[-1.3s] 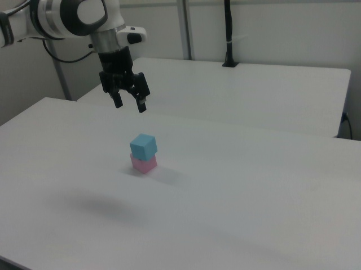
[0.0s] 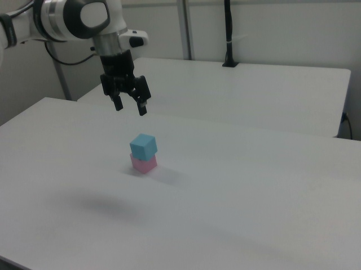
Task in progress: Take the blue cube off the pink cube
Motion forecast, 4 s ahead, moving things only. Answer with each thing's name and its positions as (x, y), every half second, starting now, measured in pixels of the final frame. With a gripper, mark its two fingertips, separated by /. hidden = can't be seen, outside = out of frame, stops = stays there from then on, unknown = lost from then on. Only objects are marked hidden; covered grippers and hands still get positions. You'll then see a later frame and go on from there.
blue cube: (144, 147) (144, 147) (144, 147) (144, 147) (144, 147) (152, 150) (173, 157) (185, 166) (193, 175)
gripper: (143, 114)/(121, 110) (148, 131)/(127, 125) (146, 140)/(126, 135) (148, 140)/(128, 135) (153, 139)/(133, 135) (148, 148)/(135, 145) (171, 153)/(157, 151) (200, 171)/(183, 169) (188, 147)/(164, 145)

